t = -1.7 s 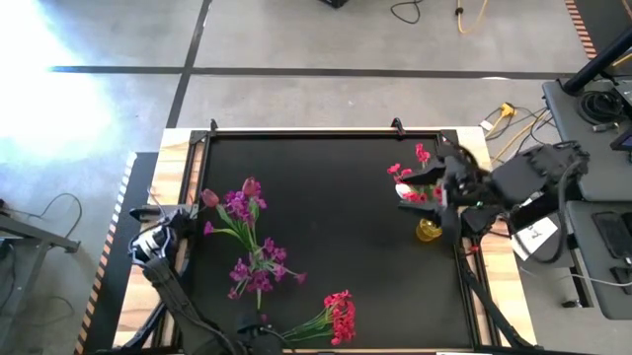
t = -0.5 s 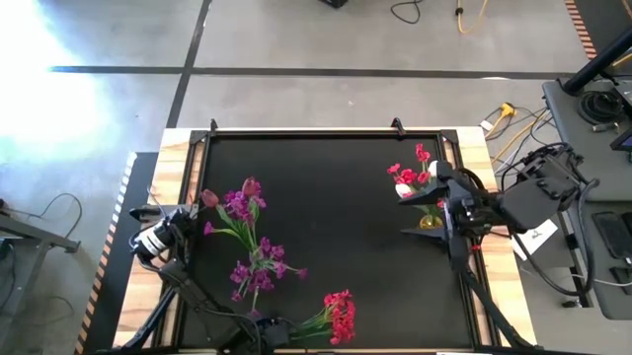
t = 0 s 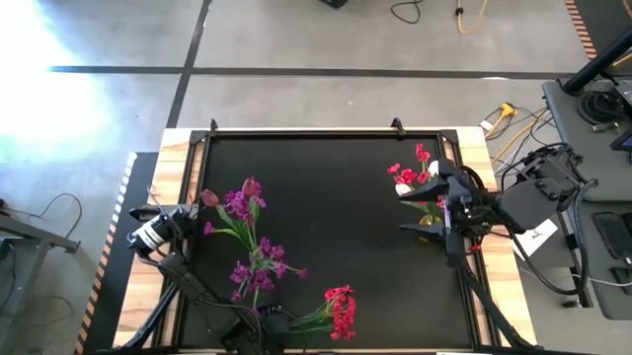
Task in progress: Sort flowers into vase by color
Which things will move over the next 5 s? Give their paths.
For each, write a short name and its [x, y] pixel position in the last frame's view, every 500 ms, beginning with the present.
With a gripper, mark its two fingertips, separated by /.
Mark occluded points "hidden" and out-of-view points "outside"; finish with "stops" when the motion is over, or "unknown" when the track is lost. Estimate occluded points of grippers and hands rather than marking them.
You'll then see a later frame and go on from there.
large red flower bunch: [322, 317] [320, 310] [314, 302] [291, 276] [299, 240] [322, 216] [343, 217] [373, 219] [429, 220] [448, 196] [468, 173]
left gripper: [290, 326]/[289, 331] [292, 321]/[291, 326] [280, 311]/[279, 316] [259, 289]/[258, 294] [270, 260]/[269, 266] [294, 240]/[293, 246] [285, 232]/[281, 246] [275, 224]/[271, 245] [266, 215]/[267, 238] [264, 206]/[267, 228] [263, 196]/[267, 217]
right gripper: [397, 198]/[399, 226] [398, 195]/[398, 224] [400, 192]/[400, 221] [392, 200]/[391, 229] [359, 221]/[355, 253] [308, 235]/[301, 257] [319, 233]/[315, 245] [344, 232]/[342, 237] [413, 233]/[411, 238] [430, 212]/[429, 217] [447, 192]/[446, 197]

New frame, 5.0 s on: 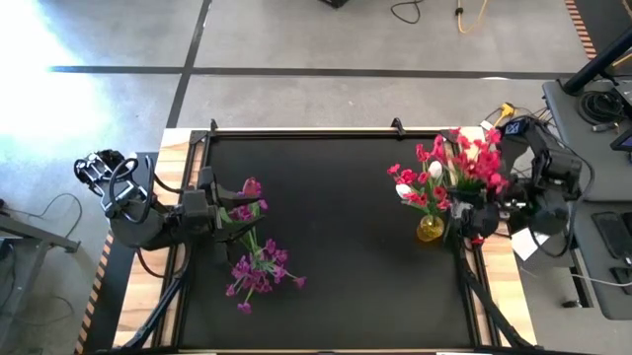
large red flower bunch: [468, 173] [467, 177] [465, 181] [460, 185] [456, 196] [453, 207] [449, 208] [445, 209] stops
left gripper: [263, 196]/[267, 217] [264, 197]/[269, 215] [266, 197]/[270, 213] [267, 194]/[272, 210] [286, 178]/[292, 193] [305, 162]/[310, 176] [292, 159]/[295, 171] [279, 156]/[280, 166] [235, 148]/[235, 155] [215, 163]/[215, 168] [225, 179]/[225, 184]
right gripper: [447, 192]/[446, 197] [445, 193]/[444, 198] [444, 194]/[443, 198] [442, 198]/[441, 202] [445, 199]/[445, 209] [453, 199]/[454, 216] [471, 201]/[471, 218] [489, 203]/[489, 221] [487, 214]/[485, 225] [481, 228]/[480, 234] [464, 231]/[463, 236]

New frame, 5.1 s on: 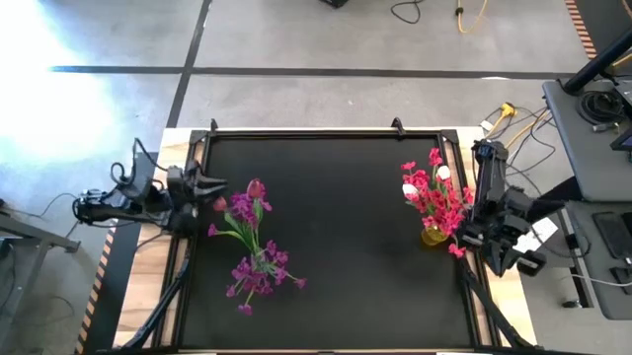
large red flower bunch: [441, 210] [440, 210] [440, 210] [440, 210] [440, 210] [440, 210] [436, 209] [433, 202] [432, 189] [434, 184] [435, 180]
small red flower bunch: [428, 185] [428, 185] [428, 185] [428, 185] [428, 185] [428, 185] [429, 184] [435, 179] [446, 172] [453, 173] [458, 174]
white tulips: [429, 193] [429, 193] [429, 193] [429, 193] [429, 193] [429, 193] [429, 193] [434, 188] [442, 181] [449, 181] [454, 180]
purple flower bunch: [262, 273] [275, 297] stops
purple flower bunch: [244, 222] [257, 241] stops
mauve tulips: [243, 210] [257, 225] stops
left gripper: [227, 181]/[227, 186] [238, 185]/[238, 191] [242, 190]/[242, 195] [246, 194]/[246, 199] [250, 198]/[250, 202] [253, 200]/[253, 204] stops
right gripper: [459, 231]/[458, 236] [452, 234]/[452, 238] [452, 234]/[452, 238] [452, 234]/[452, 238] [451, 234]/[451, 238] [451, 234]/[451, 238] [441, 255]/[443, 259] [429, 262]/[432, 265] [416, 249]/[418, 253] [407, 242]/[408, 245] [397, 235]/[398, 238]

